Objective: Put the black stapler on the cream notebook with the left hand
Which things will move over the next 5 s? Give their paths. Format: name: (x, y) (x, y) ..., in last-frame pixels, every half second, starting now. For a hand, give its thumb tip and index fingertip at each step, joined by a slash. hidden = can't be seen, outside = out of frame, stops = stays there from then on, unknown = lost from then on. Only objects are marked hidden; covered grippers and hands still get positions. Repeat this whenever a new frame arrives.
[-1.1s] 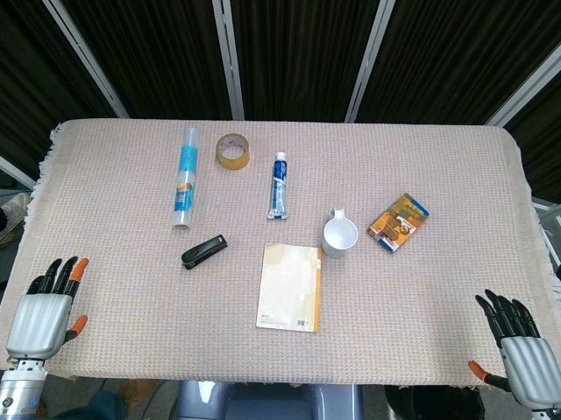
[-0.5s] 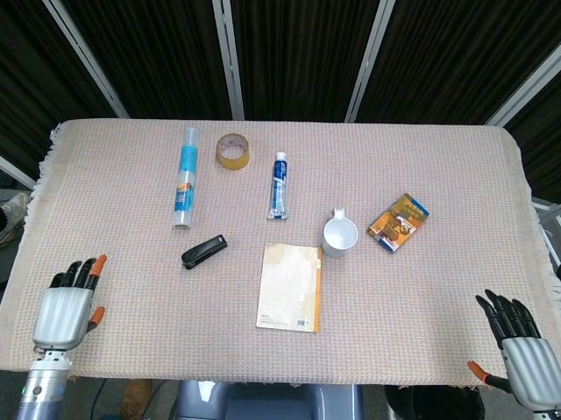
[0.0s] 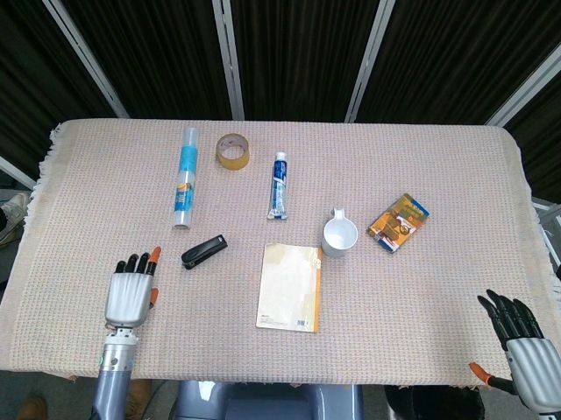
black stapler: (204, 252) (204, 252) (204, 252) (204, 252) (205, 252) (208, 255) (218, 258) (266, 263) (294, 272) stops
left hand: (156, 289)/(159, 248) (180, 275)/(179, 236) (192, 268)/(190, 229) (198, 265)/(195, 227) (208, 263)/(205, 228) (211, 263)/(207, 237) (218, 266)/(216, 242) (267, 272)/(268, 247) (295, 279)/(299, 255) (297, 282)/(302, 256) (297, 282)/(304, 248)
right hand: (471, 364)/(479, 297) (470, 365)/(477, 297) (469, 365)/(475, 298) (465, 365)/(468, 297) (464, 361)/(466, 294) (464, 360)/(466, 293) (460, 361)/(461, 294) stops

